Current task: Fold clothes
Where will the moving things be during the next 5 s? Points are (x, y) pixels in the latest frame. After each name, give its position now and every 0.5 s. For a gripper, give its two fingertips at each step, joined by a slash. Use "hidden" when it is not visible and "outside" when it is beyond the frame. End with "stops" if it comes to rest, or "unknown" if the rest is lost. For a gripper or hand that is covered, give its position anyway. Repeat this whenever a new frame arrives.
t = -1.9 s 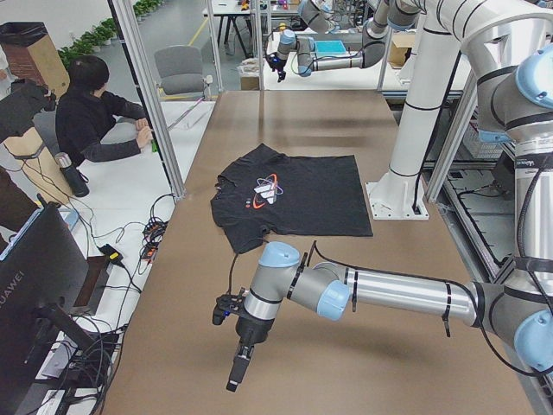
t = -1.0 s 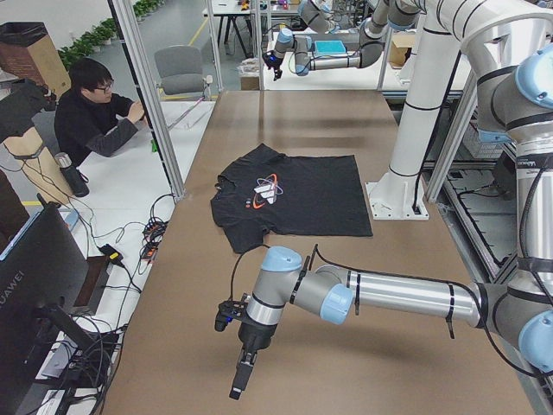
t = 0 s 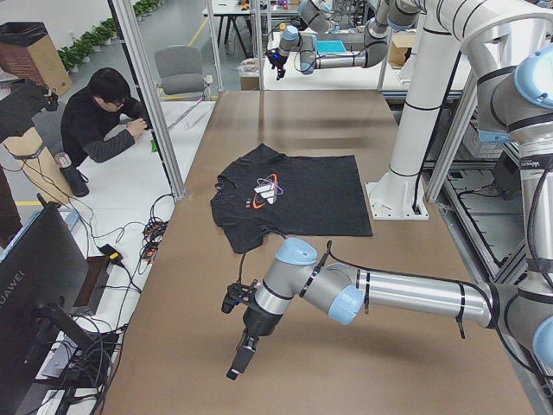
left gripper: (230, 379)/(232, 375) (227, 362)/(230, 358) (224, 345)/(228, 341) (221, 299)/(223, 296) (217, 249)/(219, 245) (208, 235)/(210, 232) (198, 224)/(201, 220) stops
right gripper: (276, 80)/(279, 79) (274, 82)/(276, 81) (272, 84)/(273, 83) (267, 92)/(270, 91) (263, 102)/(265, 101) (259, 114)/(261, 113) (255, 127)/(257, 126) (258, 138)/(260, 137) (261, 144)/(263, 143) stops

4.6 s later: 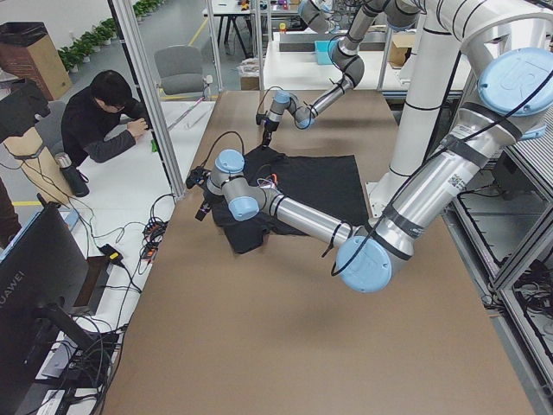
left gripper: (198, 220)/(200, 217) (198, 220)/(200, 217) (198, 221)/(200, 217) (198, 222)/(200, 219) (198, 224)/(200, 220) (198, 225)/(200, 222) (209, 236)/(211, 231) (223, 247)/(225, 243) (228, 250)/(230, 247) (231, 253)/(233, 250) (235, 255)/(237, 252)
right gripper: (264, 148)/(264, 147) (263, 142)/(264, 141) (262, 138)/(263, 137) (256, 149)/(257, 148) (255, 156)/(257, 155) (254, 162)/(257, 161) (251, 160)/(254, 158) stops

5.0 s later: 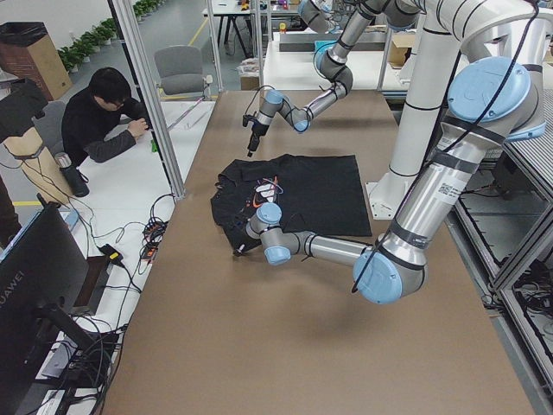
left gripper: (235, 255)/(237, 252) (237, 245)/(239, 242) (239, 234)/(241, 232) (242, 224)/(243, 222) (244, 209)/(246, 207) (247, 193)/(248, 191) (246, 185)/(248, 183) (243, 184)/(246, 182) (246, 189)/(249, 186) (252, 197)/(256, 194) (271, 207)/(274, 204)
right gripper: (249, 156)/(251, 155) (249, 156)/(252, 154) (249, 156)/(252, 154) (250, 156)/(252, 154) (251, 154)/(253, 152) (252, 152)/(254, 150) (253, 151)/(255, 150) (253, 151)/(256, 150) (262, 147)/(265, 145) (277, 139)/(280, 138) (295, 137)/(297, 136)

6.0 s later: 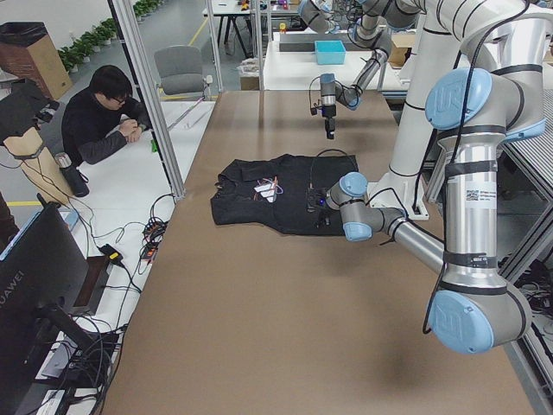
left gripper: (317, 228)/(320, 224) (318, 228)/(321, 224) (319, 228)/(322, 224) (320, 228)/(322, 224) (320, 228)/(322, 224) (320, 228)/(322, 224) (322, 227)/(324, 222) (335, 231)/(336, 226) (350, 236)/(351, 231) (366, 241)/(365, 237) (367, 241)/(366, 238)
right gripper: (329, 139)/(333, 138) (336, 144)/(340, 143) (343, 149)/(347, 149) (349, 154)/(353, 153) (351, 156)/(353, 155) (353, 157)/(354, 156) (353, 154)/(354, 153) stops

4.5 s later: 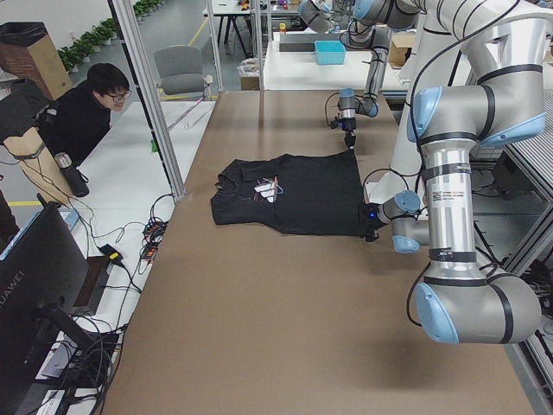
black printed T-shirt: (293, 194) (293, 194) (293, 194) (293, 193) (294, 192) (302, 190) (314, 187) (324, 184) (326, 187) (317, 187) (307, 188)
left gripper: (366, 241)/(365, 237) (367, 241)/(366, 238) (367, 241)/(366, 238) (367, 237)/(366, 234) (367, 229)/(366, 228) (374, 211)/(373, 209) (382, 188)/(382, 186) (390, 168)/(389, 166) (379, 183)/(378, 181) (356, 185)/(355, 184) (332, 186)/(332, 185)
right gripper: (351, 150)/(352, 149) (351, 150)/(352, 149) (351, 150)/(352, 149) (351, 150)/(351, 150) (350, 150)/(351, 150) (355, 141)/(356, 140) (362, 127)/(363, 126) (367, 115)/(368, 114) (359, 118)/(359, 117) (341, 118)/(342, 118) (322, 118)/(323, 118)

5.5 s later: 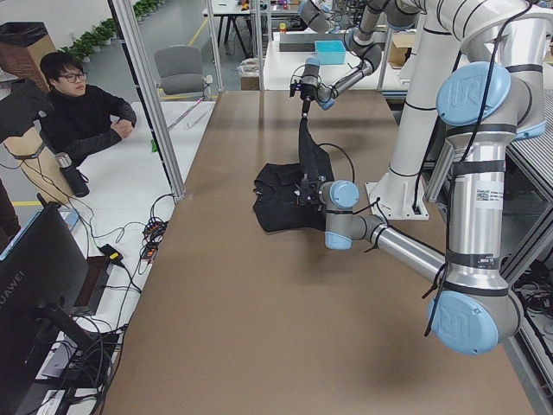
black printed T-shirt: (297, 188) (294, 188) (294, 188) (293, 189) (289, 190) (286, 192) stops
left gripper: (308, 188)/(309, 186) (290, 193)/(290, 191) (274, 207)/(275, 205) (263, 218)/(264, 216) (261, 221)/(261, 219) (258, 224)/(260, 222) (256, 225)/(262, 223) stops
right gripper: (304, 118)/(305, 118) (289, 125)/(290, 124) (275, 132)/(276, 131) (266, 136)/(267, 135) (263, 137)/(264, 137) (261, 139)/(262, 138) (264, 140)/(268, 142) (280, 144)/(284, 144) (293, 148)/(298, 148) (303, 152)/(308, 152) (308, 155)/(313, 155)

